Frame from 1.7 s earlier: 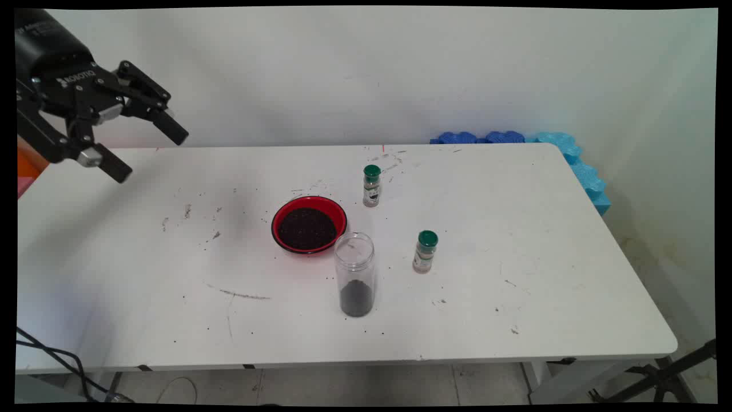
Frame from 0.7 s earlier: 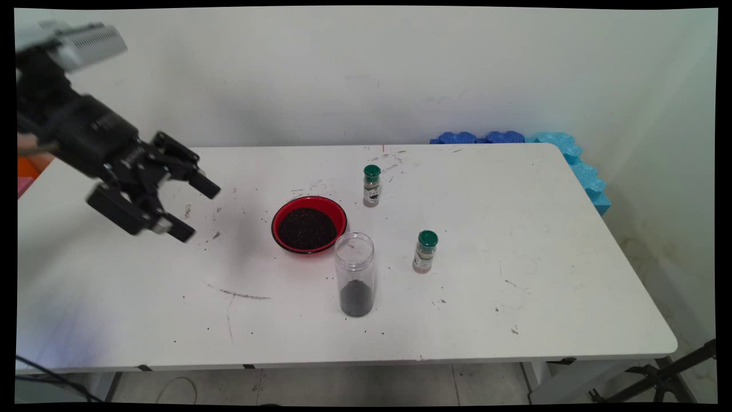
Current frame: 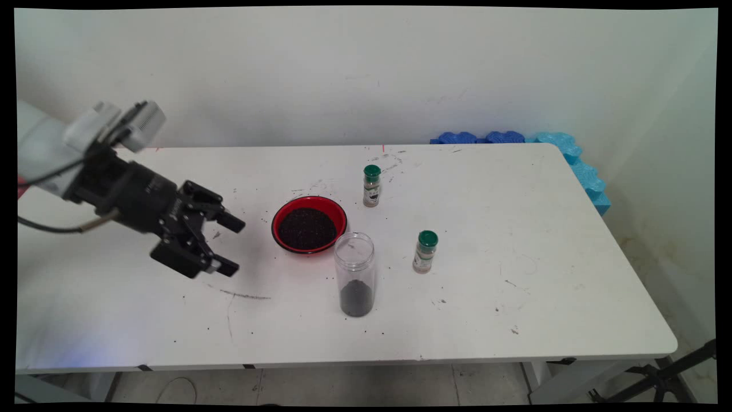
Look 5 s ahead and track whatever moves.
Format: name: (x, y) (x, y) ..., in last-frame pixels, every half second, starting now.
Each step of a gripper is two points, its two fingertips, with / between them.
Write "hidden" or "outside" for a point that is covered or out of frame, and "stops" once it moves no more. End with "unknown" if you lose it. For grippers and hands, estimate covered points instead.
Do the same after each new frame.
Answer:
clear plastic jar: (356, 275) (356, 275) (356, 275) (356, 275) (356, 275) (356, 275) (356, 275) (356, 274) (356, 273) (354, 268) (345, 254)
black two-finger gripper: (241, 228)/(236, 270) (261, 239)/(262, 281) (282, 248)/(289, 290) (308, 249)/(318, 291) (327, 250)/(338, 292) (337, 249)/(350, 291) (344, 249)/(356, 290) (351, 249)/(363, 287) (358, 250)/(367, 283) (358, 245)/(365, 276) (350, 231)/(355, 263)

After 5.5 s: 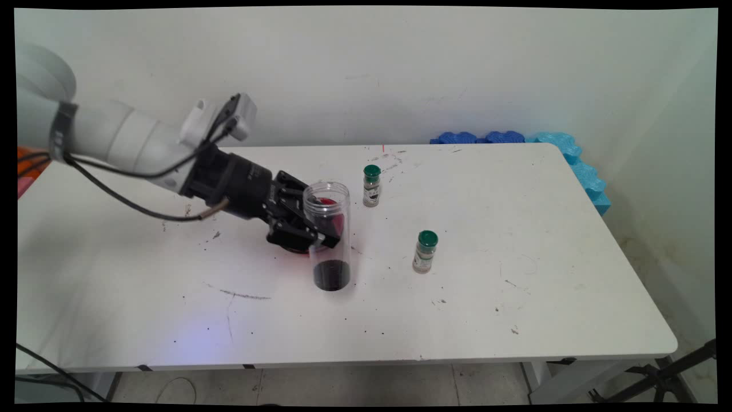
clear plastic jar: (329, 235) (321, 227) (312, 219) (306, 213) (309, 214) (313, 215) (322, 213) (333, 202) (342, 187) (346, 174) (350, 163)
black two-finger gripper: (334, 212)/(337, 243) (325, 206)/(330, 226) (317, 201)/(323, 210) (309, 198)/(317, 196) (303, 206)/(318, 192) (300, 212)/(321, 188) (304, 215)/(327, 184) (314, 211)/(333, 175) (326, 203)/(339, 162) (330, 193)/(339, 157) (333, 185)/(339, 151)

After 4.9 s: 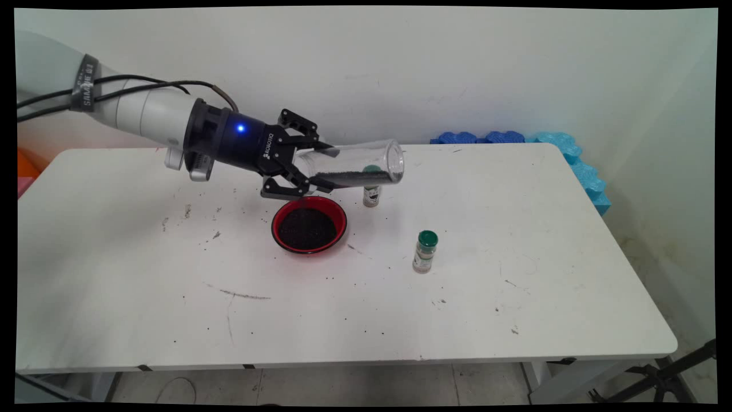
clear plastic jar: (349, 165) (351, 156) (354, 145) (356, 133) (361, 122) (362, 112) (364, 102) (362, 92) (356, 83) (352, 75) (347, 75)
black two-finger gripper: (333, 187)/(339, 152) (335, 179)/(339, 146) (338, 168)/(339, 136) (342, 159)/(341, 128) (348, 150)/(344, 120) (350, 142)/(346, 112) (353, 135)/(347, 103) (353, 126)/(345, 94) (348, 117)/(339, 87) (345, 112)/(335, 81) (340, 112)/(331, 81)

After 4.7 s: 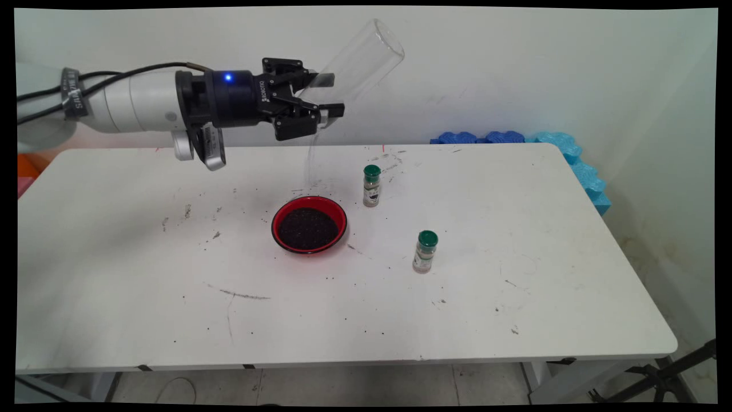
clear plastic jar: (351, 72) (345, 76) (342, 104) (339, 138) (337, 161) (335, 177) (333, 184) (332, 180) (340, 174) (350, 174) (356, 201)
black two-finger gripper: (344, 110)/(334, 79) (339, 114)/(329, 82) (332, 135)/(329, 98) (326, 161)/(329, 118) (323, 173)/(333, 133) (322, 178)/(336, 144) (322, 177)/(337, 152) (324, 168)/(338, 157) (339, 156)/(349, 160) (354, 152)/(360, 173) (359, 181)/(364, 209)

